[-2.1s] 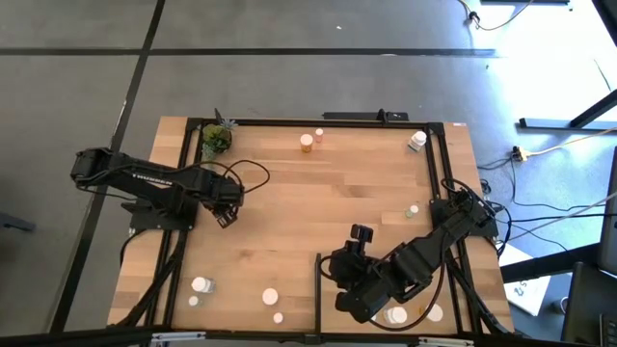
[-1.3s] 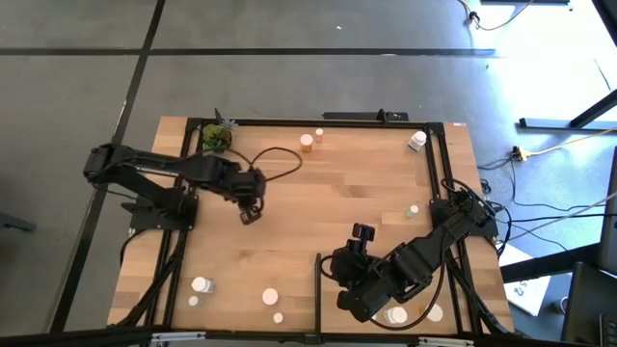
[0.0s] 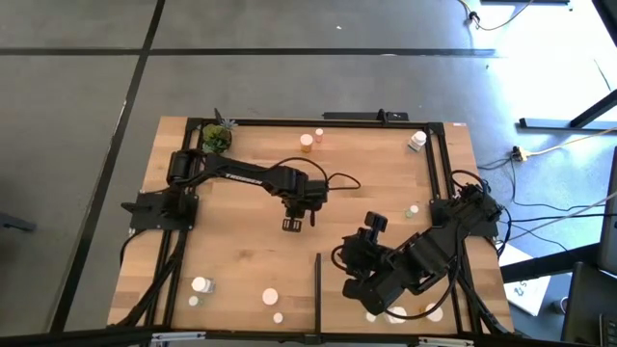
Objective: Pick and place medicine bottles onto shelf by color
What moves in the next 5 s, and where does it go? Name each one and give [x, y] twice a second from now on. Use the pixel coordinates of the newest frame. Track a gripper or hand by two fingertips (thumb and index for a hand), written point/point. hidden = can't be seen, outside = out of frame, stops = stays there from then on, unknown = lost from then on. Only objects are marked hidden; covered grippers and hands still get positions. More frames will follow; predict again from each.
robot's left gripper: [301, 206]/[300, 212] [301, 205]/[299, 214] [299, 208]/[298, 216] [299, 205]/[297, 214] [295, 200]/[293, 210] [273, 203]/[272, 214] [252, 205]/[251, 217] [239, 213]/[237, 225] [221, 214]/[219, 227] [217, 211]/[215, 223] [217, 211]/[215, 223]
robot's right gripper: [339, 254]/[344, 239] [339, 254]/[344, 239] [339, 254]/[344, 239] [340, 257]/[345, 242] [340, 258]/[344, 244] [337, 267]/[339, 252] [320, 244]/[325, 226] [300, 228]/[303, 212] [289, 219]/[292, 204] [291, 218]/[294, 205] [294, 218]/[299, 205]

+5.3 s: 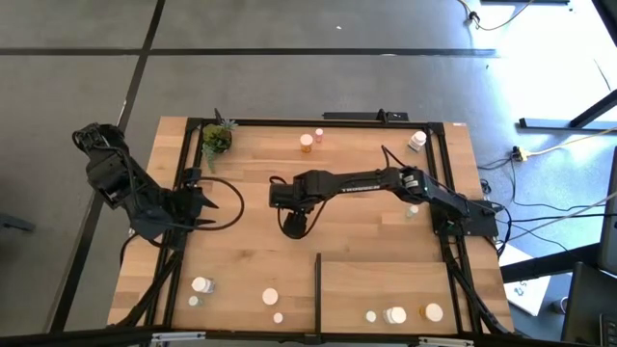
robot's left gripper: [218, 209]/[215, 222] [218, 209]/[216, 221] [218, 209]/[215, 221] [218, 209]/[215, 221] [218, 209]/[215, 221] [218, 209]/[215, 221] [218, 209]/[215, 221] [220, 204]/[218, 217] [228, 206]/[228, 218] [246, 231]/[244, 243] [248, 251]/[245, 264]
robot's right gripper: [295, 217]/[299, 204] [296, 218]/[300, 205] [295, 219]/[299, 207] [296, 218]/[299, 207] [296, 218]/[299, 210] [298, 217]/[300, 211] [301, 219]/[303, 213] [313, 238]/[314, 230] [330, 268]/[331, 258] [340, 306]/[340, 295] [341, 320]/[342, 310]

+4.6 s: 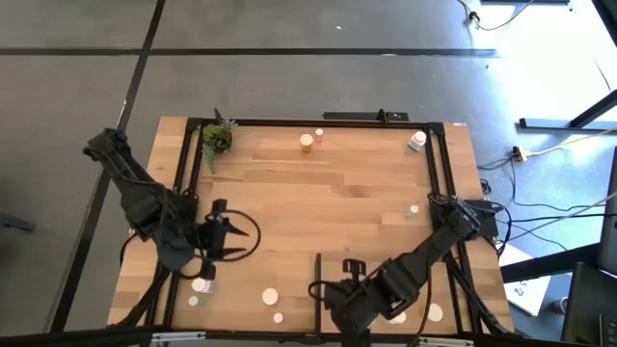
robot's left gripper: [249, 238]/[247, 250] [248, 252]/[245, 265] stops
robot's right gripper: [339, 313]/[339, 303] [340, 321]/[341, 311] [339, 321]/[340, 312] [339, 322]/[341, 313] [342, 322]/[343, 313] [344, 324]/[344, 315] [341, 321]/[341, 311] stops

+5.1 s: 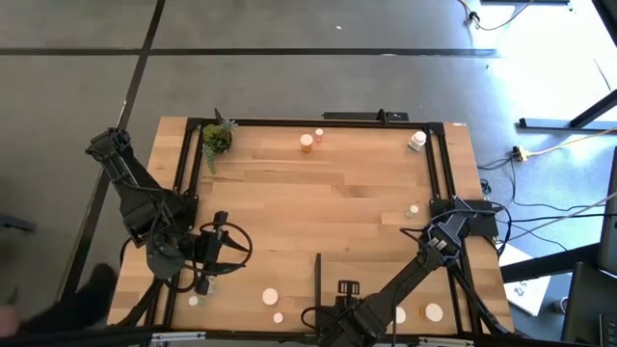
robot's left gripper: [249, 253]/[246, 266] [249, 253]/[246, 266] [249, 253]/[246, 266] [248, 253]/[245, 265] [248, 252]/[245, 265] [247, 251]/[244, 263] [258, 229]/[258, 240] [260, 213]/[261, 224] [252, 218]/[252, 228] [256, 207]/[257, 217] [261, 194]/[262, 204]
robot's right gripper: [339, 324]/[340, 311] [338, 326]/[339, 312] [336, 322]/[336, 308] [334, 317]/[334, 303] [336, 296]/[337, 282] [332, 278]/[335, 264] [325, 197]/[331, 185] [334, 154]/[341, 143] [376, 167]/[385, 159] [387, 168]/[398, 164] [389, 179]/[400, 174]

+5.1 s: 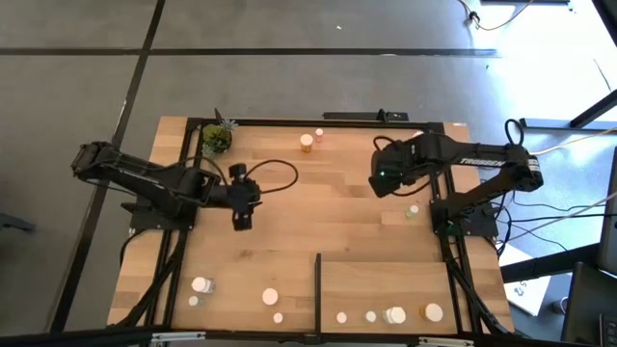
robot's right gripper: [391, 182]/[401, 177] [405, 208]/[415, 202] [401, 211]/[410, 204] [395, 216]/[403, 210] [394, 215]/[402, 209] [395, 214]/[401, 210] [397, 212]/[408, 205] [406, 211]/[418, 204] stops

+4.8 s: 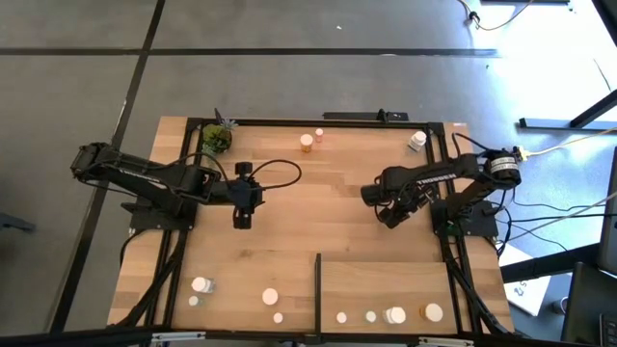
human hand: outside outside outside outside outside outside [99, 78]/[110, 77] [56, 195]/[68, 193] outside outside outside
robot's left gripper: [265, 191]/[265, 201] [265, 191]/[265, 201] [265, 191]/[265, 201] [265, 191]/[265, 201] [265, 191]/[265, 201] [265, 191]/[265, 201] [265, 192]/[265, 202] [265, 196]/[265, 206] [266, 213]/[264, 223] [265, 220]/[263, 231] [265, 221]/[262, 231]
robot's right gripper: [409, 216]/[419, 208] [409, 214]/[419, 206] [410, 220]/[420, 212] [408, 219]/[417, 211] [407, 216]/[412, 212] [388, 216]/[393, 211] [371, 230]/[376, 225] [381, 268]/[387, 263] [377, 293]/[382, 287] [372, 297]/[378, 291] [373, 299]/[379, 294]

